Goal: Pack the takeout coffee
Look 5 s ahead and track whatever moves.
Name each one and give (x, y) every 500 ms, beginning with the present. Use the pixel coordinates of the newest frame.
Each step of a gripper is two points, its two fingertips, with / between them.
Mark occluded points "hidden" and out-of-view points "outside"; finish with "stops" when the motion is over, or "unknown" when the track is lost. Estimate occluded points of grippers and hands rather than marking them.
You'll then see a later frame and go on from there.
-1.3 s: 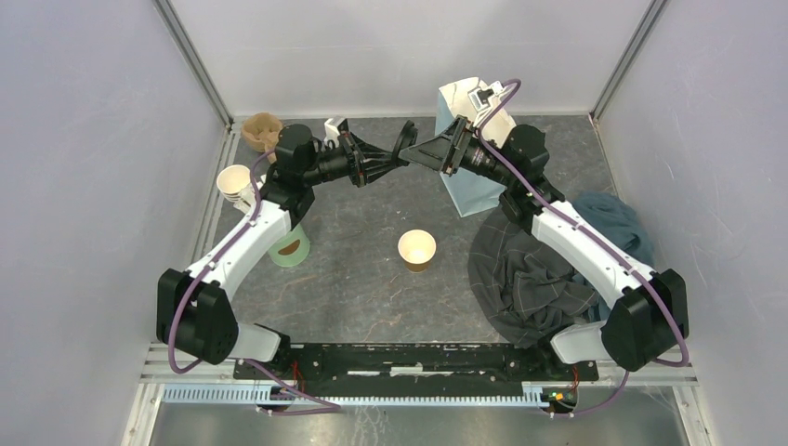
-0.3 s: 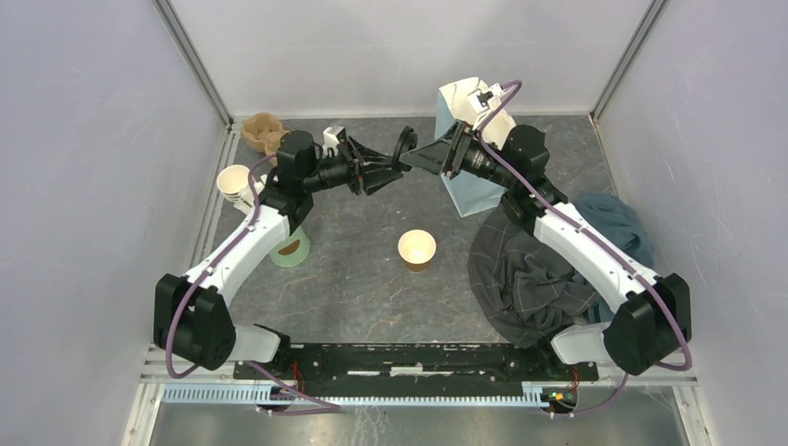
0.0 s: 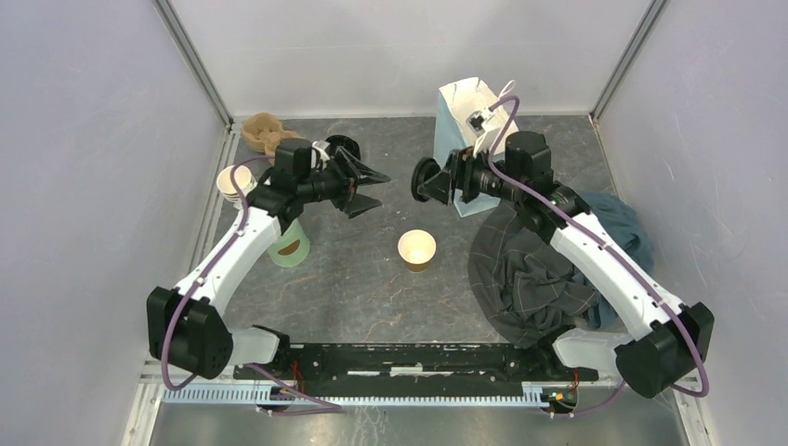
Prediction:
black cup lid: (425, 180) (421, 202) (418, 224) (416, 244) stops
robot's left gripper: (381, 201)/(389, 179) (349, 196)/(370, 182) (324, 198)/(353, 189) (328, 192)/(360, 190) (322, 193)/(356, 191) (323, 193)/(357, 191) (323, 193)/(357, 191) (323, 193)/(357, 191) (320, 192)/(355, 190) (376, 233)/(389, 229) (394, 239)/(399, 237)
robot's right gripper: (420, 188)/(438, 180) (416, 232)/(437, 215) (410, 251)/(432, 236) (406, 250)/(429, 236) (408, 252)/(431, 238) (408, 252)/(430, 238) (408, 253)/(430, 239) (407, 254)/(430, 239) (404, 251)/(432, 234) (429, 254)/(451, 246) (421, 240)/(436, 234)

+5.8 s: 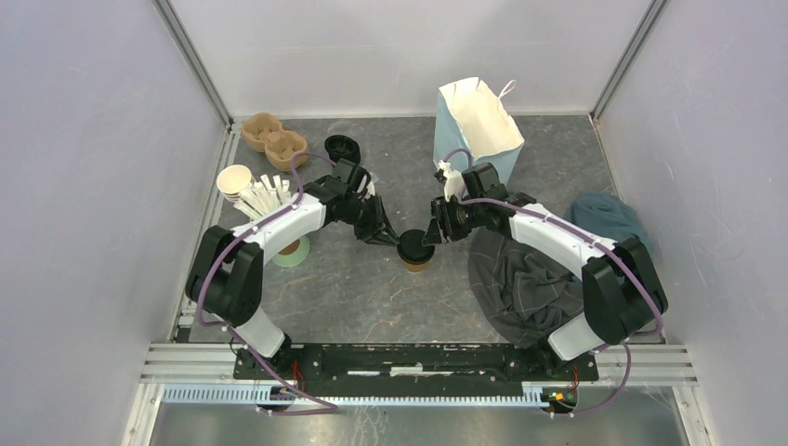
brown paper cup: (416, 250) (415, 254) (416, 254) (417, 256) (420, 264) stops
black cup lid: (415, 246) (415, 250) (416, 250) (417, 252) (420, 261) stops
robot's left gripper: (395, 243)/(398, 242) (396, 253)/(398, 252) (395, 258)/(397, 257) (395, 256)/(399, 255) (374, 259)/(392, 256) (399, 246)/(419, 242) (398, 257)/(409, 254) (391, 261)/(407, 257) (397, 262)/(404, 260) (396, 266)/(403, 264) (384, 265)/(400, 259)
robot's right gripper: (423, 243)/(432, 239) (422, 246)/(432, 242) (421, 247)/(430, 243) (421, 247)/(431, 241) (423, 257)/(438, 249) (428, 264)/(443, 255) (423, 254)/(431, 249) (425, 260)/(441, 252) (426, 261)/(437, 258) stops

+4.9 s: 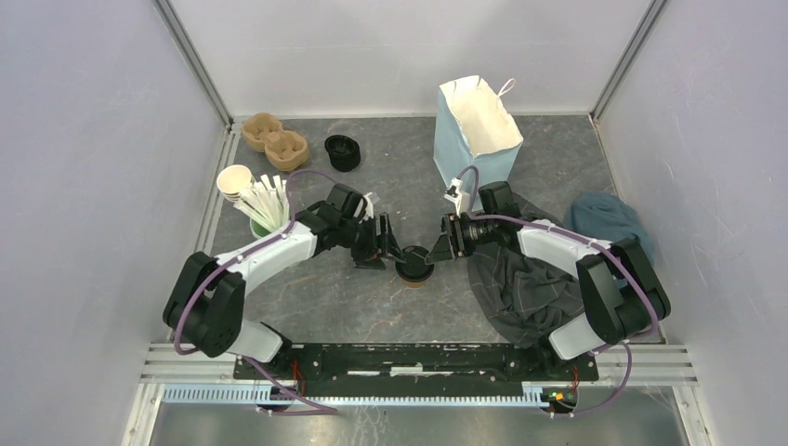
brown paper cup: (415, 266) (415, 266) (415, 266) (416, 267) (417, 269) (418, 270) (420, 272) (432, 273) (460, 272) stops
black cup lid: (415, 264) (415, 264) (415, 264) (416, 264) (417, 265) (418, 267) (420, 269) (432, 270) (460, 269) stops
robot's left gripper: (386, 266)/(404, 260) (384, 268)/(394, 264) (388, 274)/(397, 269) (392, 279)/(399, 275) (397, 272)/(404, 270) (383, 271)/(403, 268) (380, 250)/(409, 246) (408, 271)/(426, 267) (444, 264)/(463, 262) (429, 238)/(457, 235) (365, 180)/(396, 175)
robot's right gripper: (426, 262)/(435, 259) (427, 262)/(435, 259) (427, 262)/(435, 259) (428, 265)/(436, 263) (429, 264)/(437, 261) (429, 264)/(441, 260) (438, 258)/(454, 251) (445, 239)/(466, 228) (461, 235)/(486, 224) (464, 225)/(491, 213) (464, 222)/(490, 210)

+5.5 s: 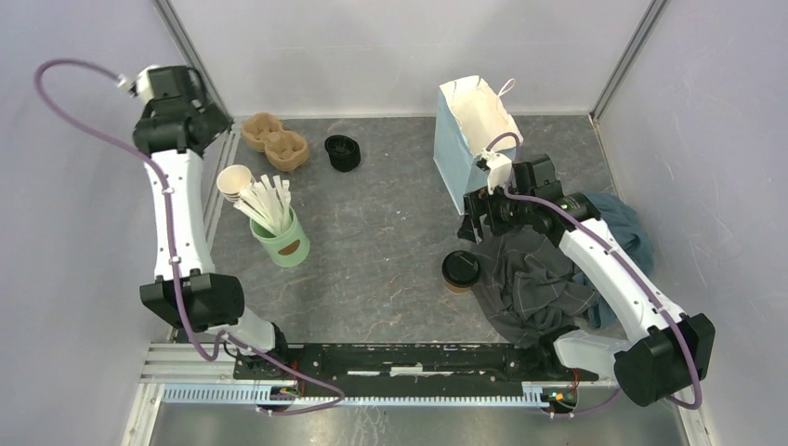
brown paper cup: (235, 182) (235, 182) (236, 182) (238, 183) (239, 184) (236, 174) (229, 156) (220, 138) (250, 123) (395, 206) (411, 246)
robot's left gripper: (188, 152)/(218, 127) (214, 194)/(224, 183) (221, 194)/(224, 190) (225, 197)/(226, 196) (224, 194)/(224, 194) (221, 185)/(221, 185) (225, 188)/(225, 188) (212, 163)/(212, 163) (234, 118)/(234, 118) (384, 221)/(384, 221) (395, 244)/(395, 244)

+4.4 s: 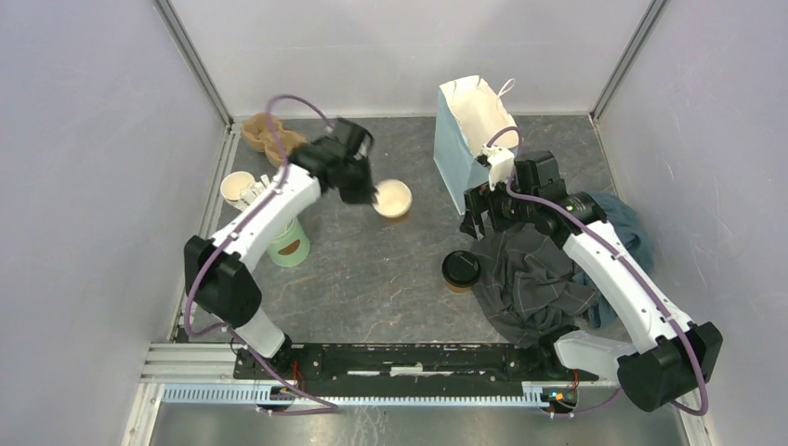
brown paper cup: (393, 200) (409, 244) (417, 255) stops
black cup lid: hidden (342, 149) (342, 149) hidden (342, 149) (342, 149) (342, 149) (342, 147) (344, 137) (347, 115) (400, 123)
robot's left gripper: (373, 201)/(373, 201) (391, 241)/(391, 241) (386, 241)/(404, 242) (333, 143)/(362, 137) (308, 147)/(327, 142) (315, 148)/(328, 144) (316, 147)/(327, 143) (322, 147)/(329, 145) (326, 145)/(328, 144) (330, 129)/(332, 128) (396, 135)/(397, 133)
robot's right gripper: (461, 227)/(486, 213) (463, 225)/(490, 212) (463, 225)/(490, 212) (463, 230)/(489, 218) (467, 225)/(495, 213) (467, 223)/(495, 210) (469, 222)/(497, 210) (469, 222)/(497, 210) (469, 222)/(497, 209) (467, 219)/(494, 206) (440, 187)/(460, 177)

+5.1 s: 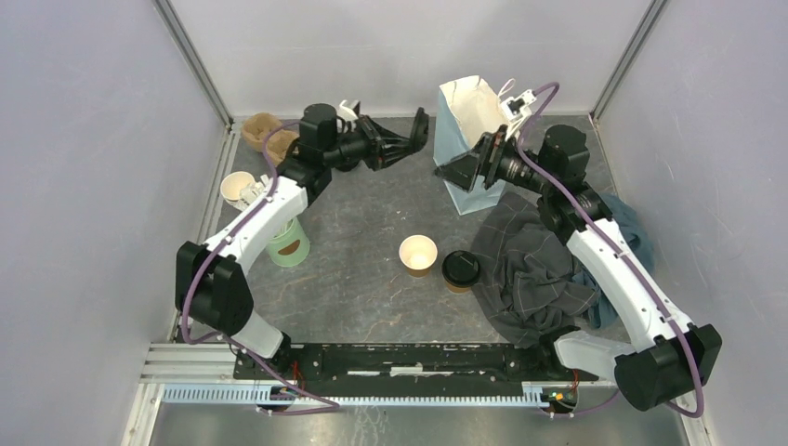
black cup lid: (420, 128) (433, 135) (437, 141) (437, 153) (436, 200) (424, 241) (422, 248) (419, 251) stops
robot's left gripper: (417, 146)/(418, 144) (436, 153)/(436, 151) (441, 158)/(441, 156) (438, 167)/(439, 161) (366, 199)/(380, 182) (343, 201)/(362, 187) (329, 200)/(350, 187) stops
robot's right gripper: (435, 169)/(451, 160) (437, 144)/(449, 141) (438, 141)/(449, 141) (437, 145)/(448, 146) (422, 206)/(442, 198) (415, 246)/(434, 227) (412, 255)/(430, 235) (409, 257)/(427, 237) stops

